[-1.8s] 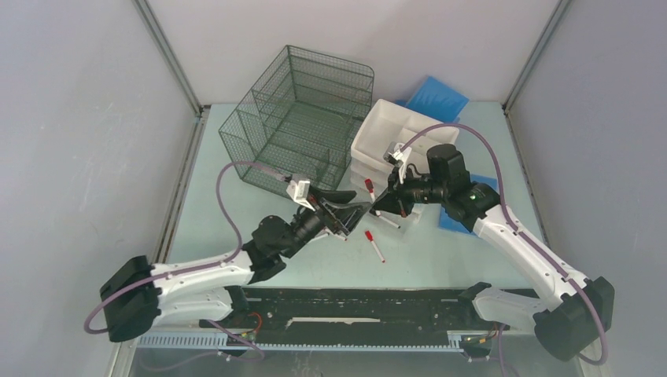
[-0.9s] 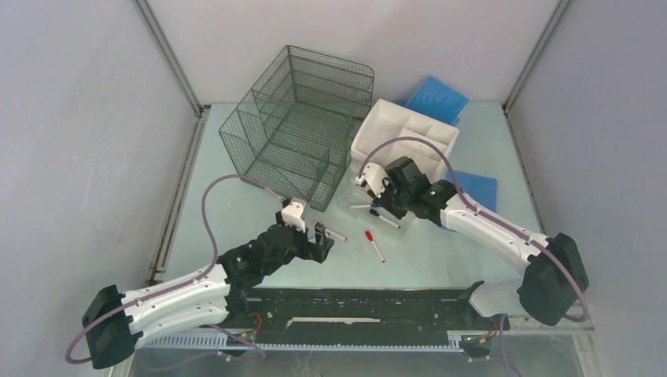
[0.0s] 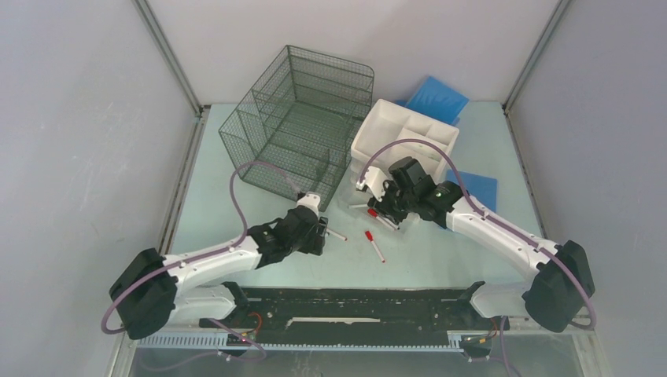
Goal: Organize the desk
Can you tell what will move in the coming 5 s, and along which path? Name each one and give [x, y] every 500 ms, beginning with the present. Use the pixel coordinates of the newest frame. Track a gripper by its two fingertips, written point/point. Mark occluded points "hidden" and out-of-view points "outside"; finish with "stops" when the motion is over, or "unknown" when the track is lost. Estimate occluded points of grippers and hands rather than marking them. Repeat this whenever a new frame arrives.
black-capped white marker: [312, 241] [313, 243] [315, 245] [318, 250] [319, 254] [319, 255] [319, 253] [320, 251] [324, 241] [345, 220] [358, 208]
robot's left gripper: [305, 236]/[323, 242] [305, 238]/[318, 243] [313, 242]/[317, 244] [318, 249]/[318, 249] [327, 244]/[327, 244] [311, 248]/[321, 252] [313, 249]/[323, 253] [322, 250]/[322, 250] [329, 236]/[329, 236] [347, 213]/[347, 213] [358, 202]/[358, 202]
robot's right gripper: [381, 215]/[386, 204] [381, 217]/[385, 206] [381, 218]/[385, 207] [379, 220]/[383, 208] [378, 221]/[382, 208] [379, 220]/[383, 206] [379, 221]/[383, 207] [379, 221]/[383, 207] [377, 224]/[381, 210] [373, 232]/[377, 213] [368, 221]/[375, 203]

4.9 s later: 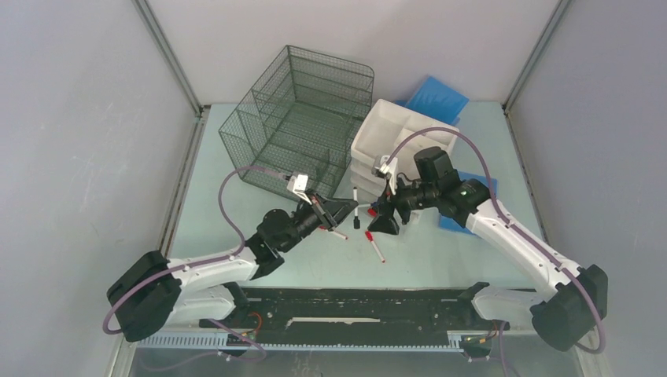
black-capped white marker: [355, 208] [369, 204] [371, 202] [372, 201] [374, 200] [375, 197] [374, 195] [378, 210] [379, 216] stops
robot's left gripper: [356, 202]/[356, 202] [369, 198]/[369, 198] [373, 197]/[373, 197] [373, 194]/[373, 194] [363, 191]/[372, 196] [326, 190]/[348, 197] [318, 207]/[341, 214] [319, 222]/[341, 226] [317, 236]/[339, 233] stops
robot's right gripper: [369, 227]/[375, 208] [366, 215]/[373, 199] [365, 211]/[371, 199] [367, 205]/[367, 205] [369, 204]/[369, 204] [373, 208]/[373, 208] [381, 207]/[381, 207] [382, 209]/[384, 205] [379, 217]/[386, 203] stops

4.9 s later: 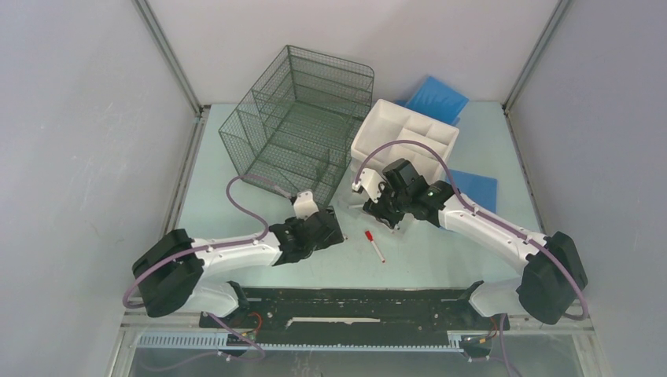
red-capped white marker: [331, 231] [331, 231] [331, 231] [331, 231] [331, 231] [331, 231] [332, 231] [327, 235] [321, 239] [319, 238] [334, 221]
robot's left gripper: [313, 238]/[339, 231] [312, 239]/[338, 232] [313, 237]/[339, 230] [315, 235]/[341, 228] [317, 235]/[343, 226] [321, 234]/[343, 227] [326, 234]/[336, 232] [327, 235]/[328, 235] [319, 242]/[319, 242] [318, 239]/[319, 239] [331, 224]/[331, 224]

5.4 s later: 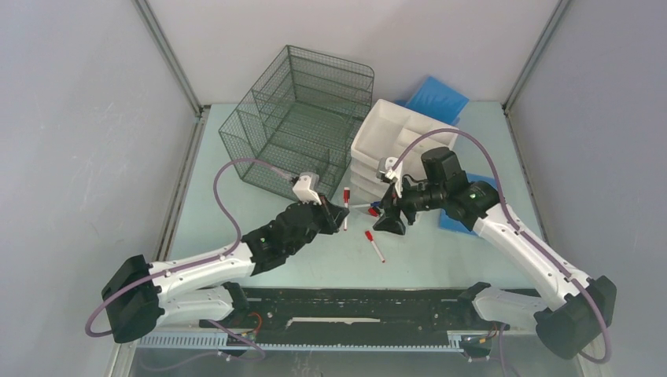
red-capped white marker: [346, 208] [354, 196] [362, 193] [366, 192] [369, 191] [371, 194] [374, 197] [375, 200] [376, 204] [381, 210] [381, 208]
robot's left gripper: [347, 210]/[347, 210] [356, 197]/[356, 197] [363, 194]/[363, 194] [366, 194]/[366, 194] [370, 191]/[371, 191] [367, 189]/[376, 192] [340, 189]/[358, 198] [323, 206]/[344, 214] [321, 210]/[341, 217] [326, 223]/[345, 229] [335, 236]/[355, 236]
robot's right gripper: [374, 227]/[378, 207] [369, 226]/[373, 207] [363, 218]/[369, 205] [361, 215]/[367, 204] [364, 209]/[365, 207] [366, 206]/[366, 206] [376, 209]/[376, 209] [381, 212]/[381, 212] [386, 212]/[387, 211] [384, 217]/[389, 207] [381, 214]/[386, 203]

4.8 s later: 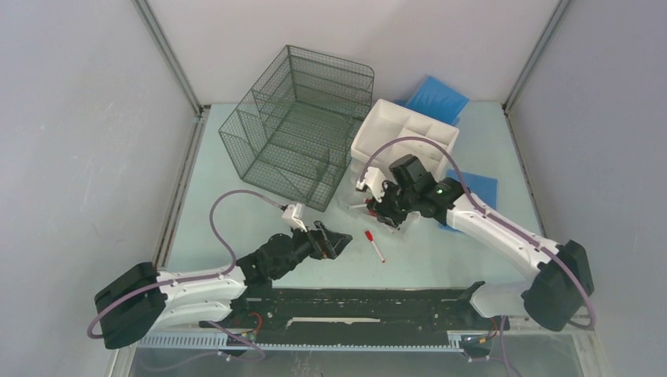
red-capped white marker: [375, 246] [375, 246] [375, 246] [375, 246] [375, 246] [369, 246] [363, 247] [356, 238] [350, 228] [344, 217] [350, 206]
robot's left gripper: [331, 233]/[350, 236] [343, 236]/[366, 233] [350, 242]/[377, 239] [352, 244]/[378, 243] [356, 244]/[378, 244] [357, 244]/[375, 245] [358, 245]/[366, 246] [348, 248]/[348, 248] [338, 239]/[338, 239] [344, 217]/[344, 217] [349, 204]/[349, 204]

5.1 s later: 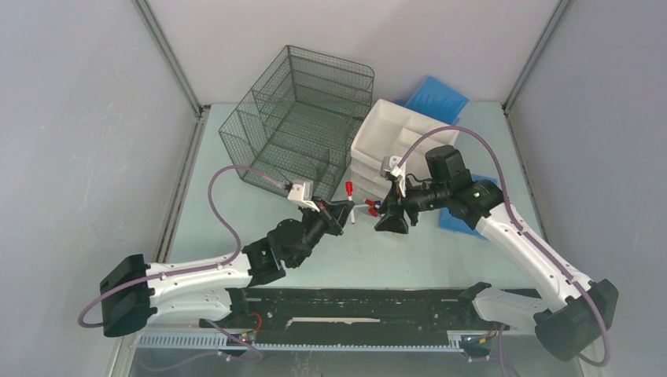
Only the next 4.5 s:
red-capped white marker: [351, 203] [364, 198] [371, 196] [372, 197] [372, 198] [373, 199] [378, 200] [377, 213] stops
robot's left gripper: [352, 202]/[352, 202] [365, 198]/[365, 198] [372, 196]/[372, 196] [374, 195]/[374, 195] [360, 190]/[378, 197] [332, 202]/[356, 212] [310, 205]/[335, 212] [306, 207]/[332, 214] [307, 208]/[333, 215] [314, 216]/[339, 223]
robot's right gripper: [375, 227]/[378, 211] [369, 225]/[372, 211] [368, 218]/[371, 208] [371, 209]/[371, 209] [372, 208]/[372, 208] [377, 208]/[377, 208] [384, 207]/[384, 206] [384, 212]/[391, 199] [381, 223]/[385, 207] [370, 231]/[370, 230]

